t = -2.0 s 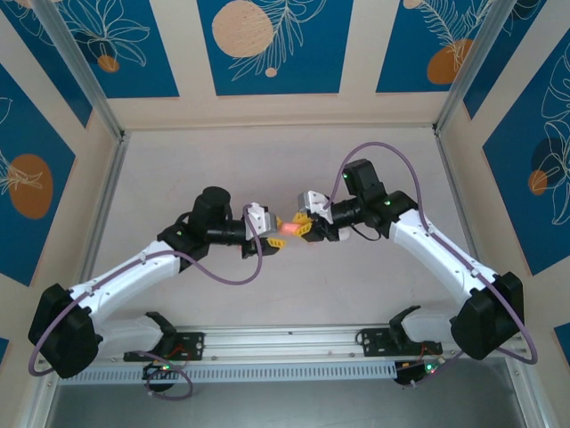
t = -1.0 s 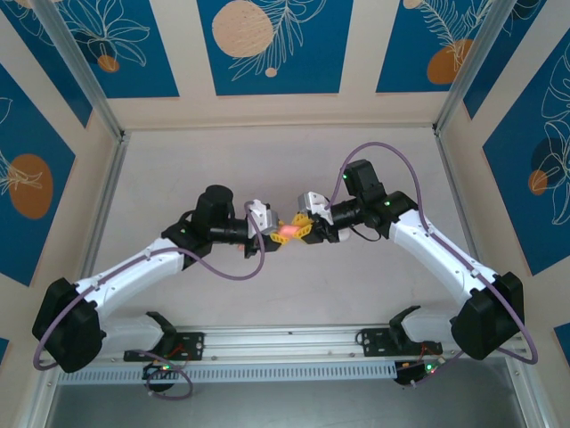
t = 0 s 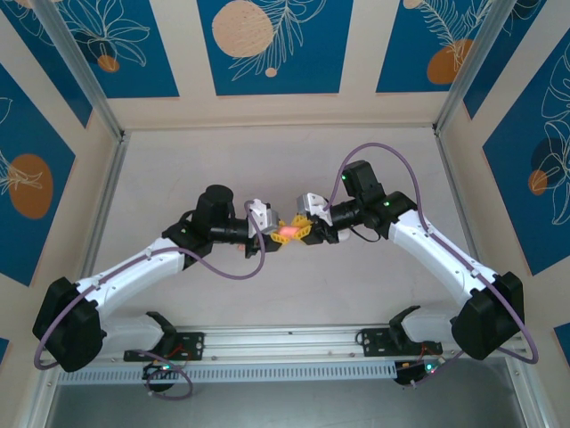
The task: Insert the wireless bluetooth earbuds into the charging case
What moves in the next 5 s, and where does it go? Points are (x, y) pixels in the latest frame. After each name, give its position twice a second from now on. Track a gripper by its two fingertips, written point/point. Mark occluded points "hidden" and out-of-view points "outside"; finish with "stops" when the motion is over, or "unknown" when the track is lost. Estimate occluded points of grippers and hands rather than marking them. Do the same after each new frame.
pink charging case: (289, 232) (289, 229) (289, 228) (289, 226) (289, 225) (287, 225) (279, 226) (267, 227) (259, 229) stops
robot's left gripper: (289, 233)/(290, 239) (288, 231)/(289, 238) (289, 231)/(289, 237) (289, 229)/(290, 234) (289, 231)/(289, 237) (287, 232)/(288, 237) (268, 225)/(269, 229) (262, 233)/(264, 237) (257, 235)/(259, 239) stops
robot's right gripper: (293, 236)/(292, 230) (292, 235)/(291, 228) (292, 236)/(291, 225) (293, 231)/(293, 216) (297, 220)/(298, 206) (299, 215)/(300, 200) (305, 215)/(309, 201) (315, 227)/(318, 211) (317, 236)/(316, 222) (312, 243)/(309, 230) (311, 247)/(308, 235)

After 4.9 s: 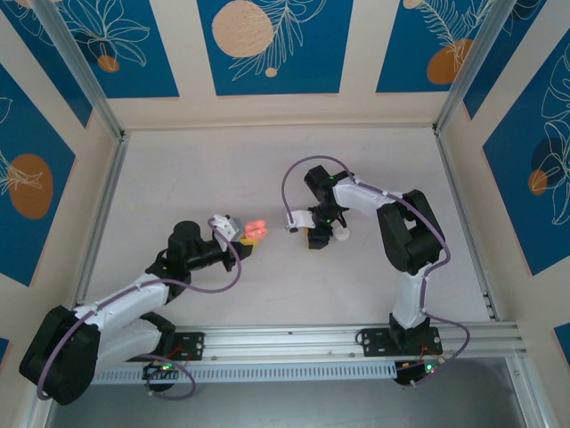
pink charging case: (256, 230) (255, 230) (255, 231) (255, 231) (257, 232) (267, 231) (277, 228) (279, 221) stops
pink earbud: hidden hidden hidden hidden hidden hidden (301, 216) (292, 211) (288, 208) stops
robot's left gripper: (253, 235)/(256, 239) (253, 235)/(256, 239) (253, 236)/(255, 240) (253, 237)/(255, 241) (253, 237)/(255, 240) (266, 236)/(268, 240) (276, 233)/(279, 237) (279, 226)/(282, 230) stops
robot's right gripper: (310, 246)/(307, 234) (311, 247)/(308, 236) (312, 246)/(310, 237) (311, 244)/(310, 237) (307, 239)/(306, 232) (302, 233)/(304, 227) (302, 217)/(305, 211) (291, 211)/(295, 205) (288, 210)/(292, 204) (286, 212)/(289, 206) (284, 212)/(288, 207)

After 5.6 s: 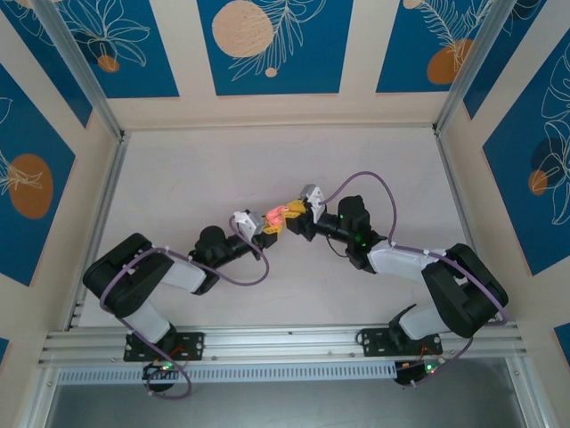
robot's right gripper: (282, 214)/(286, 207) (280, 215)/(285, 207) (279, 217)/(286, 206) (279, 217)/(286, 205) (279, 215)/(286, 202) (281, 207)/(288, 195) (293, 194)/(299, 191) (288, 205)/(295, 206) (285, 213)/(289, 214) stops

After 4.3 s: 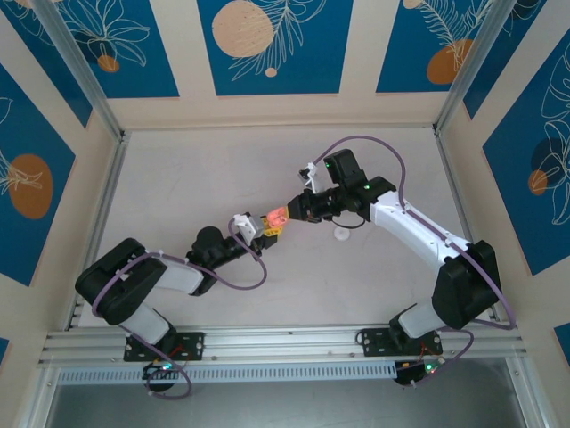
pink charging case: (279, 218) (278, 218) (278, 218) (278, 218) (277, 218) (277, 218) (276, 218) (275, 217) (274, 216) (256, 213) (228, 208)
pink earbud: (282, 216) (282, 216) (282, 217) (282, 217) (282, 218) (282, 218) (281, 218) (280, 217) (278, 216) (261, 213) (232, 209)
robot's left gripper: (279, 222)/(282, 226) (279, 222)/(282, 226) (279, 222)/(282, 227) (279, 222)/(281, 226) (279, 222)/(281, 226) (279, 222)/(281, 226) (278, 223)/(281, 227) (278, 223)/(281, 227) (276, 222)/(279, 226) (259, 215)/(262, 218) (228, 214)/(232, 215)
robot's right gripper: (285, 216)/(287, 216) (286, 216)/(290, 217) (282, 215)/(286, 215) (288, 217)/(294, 218) (285, 213)/(290, 213) (285, 217)/(289, 217) (285, 218)/(289, 218) (282, 214)/(288, 214) (290, 210)/(296, 209) (293, 218)/(300, 217) (276, 224)/(284, 223)

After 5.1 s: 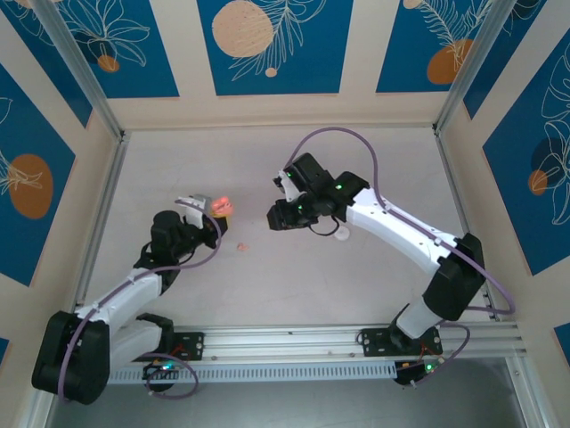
pink charging case: (222, 207) (214, 208) (207, 209) (202, 210) stops
pink earbud: (226, 209) (219, 210) (211, 211) (207, 211) stops
robot's left gripper: (223, 214)/(227, 215) (207, 214)/(211, 214) (204, 216)/(208, 216) stops
robot's right gripper: (272, 224)/(280, 223) (252, 234)/(263, 232) (241, 241)/(252, 238) (234, 244)/(245, 241) (239, 252)/(248, 249) (235, 246)/(245, 243) (236, 243)/(244, 236) (235, 247)/(242, 240) (236, 251)/(244, 244) (238, 249)/(244, 244) (246, 249)/(251, 246)

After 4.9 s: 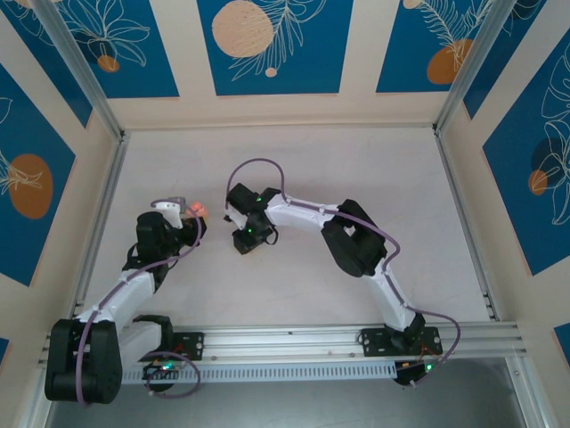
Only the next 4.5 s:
pink charging case: (198, 211) (213, 210) (245, 208) (262, 200) stops
pink earbud: (202, 213) (217, 212) (249, 210) (266, 202) hidden hidden hidden hidden hidden hidden
robot's left gripper: (200, 218)/(203, 218) (216, 216)/(220, 217) (248, 217)/(252, 220) (267, 207)/(270, 210) (273, 204)/(276, 206) stops
robot's right gripper: (243, 249)/(248, 246) (258, 230)/(264, 229) (271, 202)/(276, 201) (267, 191)/(272, 189) (262, 190)/(267, 187) (260, 189)/(265, 186) (259, 192)/(263, 189) stops

